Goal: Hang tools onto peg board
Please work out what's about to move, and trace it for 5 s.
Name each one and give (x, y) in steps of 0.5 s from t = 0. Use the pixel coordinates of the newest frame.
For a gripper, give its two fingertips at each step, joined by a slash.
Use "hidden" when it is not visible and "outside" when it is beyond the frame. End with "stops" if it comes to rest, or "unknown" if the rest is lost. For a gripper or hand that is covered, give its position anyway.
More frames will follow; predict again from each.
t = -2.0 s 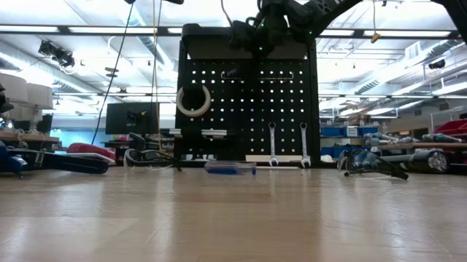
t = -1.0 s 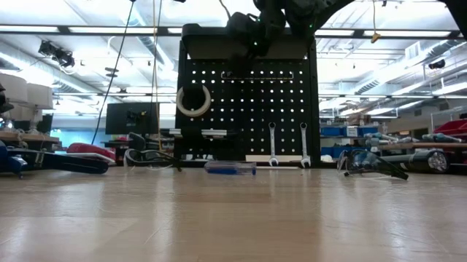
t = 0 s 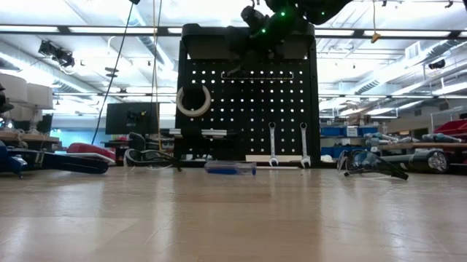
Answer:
small black hand tool: (235, 71) (235, 71) (235, 71) (235, 71) (235, 72) (235, 72) (235, 69) (234, 66) (243, 68) (256, 80) (273, 130)
robot's left gripper: outside outside outside outside outside outside outside outside outside outside (185, 16)/(186, 16)
robot's right gripper: (230, 57)/(242, 59) (236, 56)/(254, 58) (231, 58)/(248, 59) (234, 63)/(250, 64) (234, 65)/(248, 67) (235, 66)/(247, 68) (237, 66)/(243, 68) (234, 63)/(241, 64) (236, 42)/(243, 44) (266, 65)/(272, 68) (291, 116)/(299, 121)

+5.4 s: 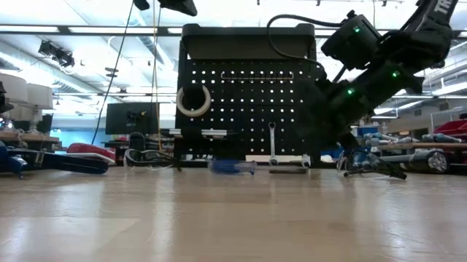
robot's left gripper: (195, 14)/(196, 13) (202, 19)/(205, 17) (192, 54)/(194, 52) (163, 89)/(170, 88) (171, 101)/(185, 97) (184, 105)/(197, 101) (181, 103)/(192, 101) (172, 108)/(184, 106) (175, 110)/(185, 108) (183, 106)/(185, 106) (187, 102)/(188, 102)
robot's right gripper: (282, 140)/(294, 149) (289, 59)/(297, 82) (281, 43)/(287, 58) (278, 32)/(284, 48) (274, 17)/(279, 33) stops

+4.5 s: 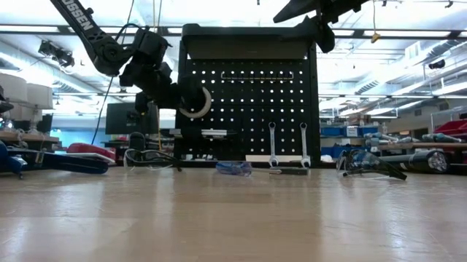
roll of masking tape: (194, 101) (196, 99) (196, 96) (194, 90) (195, 89) (195, 83) (222, 63) (182, 77) (159, 134) (142, 170) (137, 176)
robot's left gripper: (183, 106)/(185, 106) (187, 102)/(188, 102) (185, 97)/(187, 97) (182, 92)/(183, 92) (182, 90)/(183, 90) (180, 85)/(182, 84) (209, 74)/(210, 73) (173, 92)/(174, 90) (144, 124)/(144, 122) (147, 149)/(151, 146) (160, 109)/(171, 101)
robot's right gripper: (273, 15)/(279, 32) (273, 14)/(279, 32) (273, 14)/(279, 32) (273, 14)/(279, 32) (273, 13)/(279, 31) (273, 13)/(279, 31) (268, 9)/(275, 22) (266, 2)/(271, 16) (266, 4)/(272, 19) (267, 8)/(272, 23) (269, 17)/(275, 32)

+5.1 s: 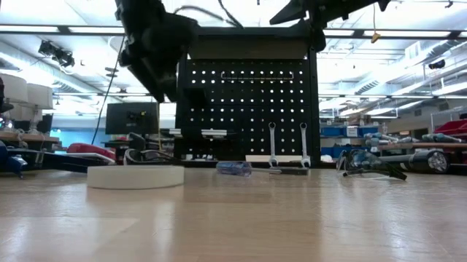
robot's left gripper: (163, 103)/(174, 101) (142, 97)/(154, 103) (155, 118)/(169, 112) (150, 127)/(159, 115) (147, 129)/(155, 114) (161, 136)/(167, 119) (162, 141)/(168, 124) (163, 137)/(170, 121) (165, 139)/(172, 124) (175, 141)/(181, 127) (174, 140)/(178, 133)
robot's right gripper: (269, 17)/(275, 31) (270, 3)/(273, 20) outside/(273, 14) stops

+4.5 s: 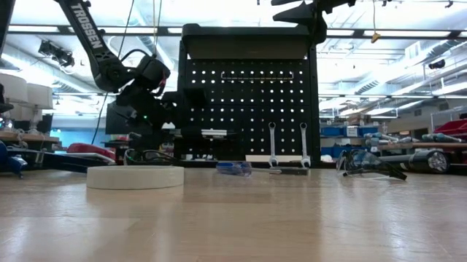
black and silver utility knife: (199, 133) (200, 133) (201, 133) (202, 132) (202, 124) (206, 112) (214, 98) (224, 109) (236, 137) (247, 164) (252, 175)
robot's left gripper: (175, 141)/(181, 127) (174, 140)/(178, 133) (178, 133)/(179, 130) (181, 130)/(183, 127) (182, 124)/(183, 121) (183, 114)/(185, 111) (194, 91)/(196, 88) (199, 95)/(202, 90) (191, 108)/(202, 94) (199, 92)/(212, 73) (218, 34)/(227, 16)
robot's right gripper: outside/(273, 12) outside/(273, 12) outside/(273, 12) outside/(273, 12) outside/(273, 12) outside/(273, 13) (271, 9)/(275, 21) (273, 13)/(275, 26) (274, 16)/(277, 30) (283, 4)/(285, 20) (283, 49)/(291, 56)

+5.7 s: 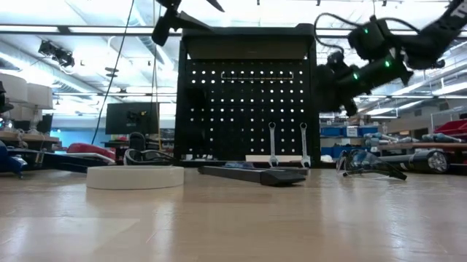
robot's right gripper: (300, 99)/(307, 105) (306, 133)/(317, 137) (297, 139)/(309, 140) (299, 139)/(316, 142) (294, 139)/(310, 143) (290, 129)/(305, 133) (295, 113)/(308, 119) (313, 122)/(325, 130) (300, 137)/(312, 140) (303, 145)/(316, 149) (303, 145)/(316, 147)

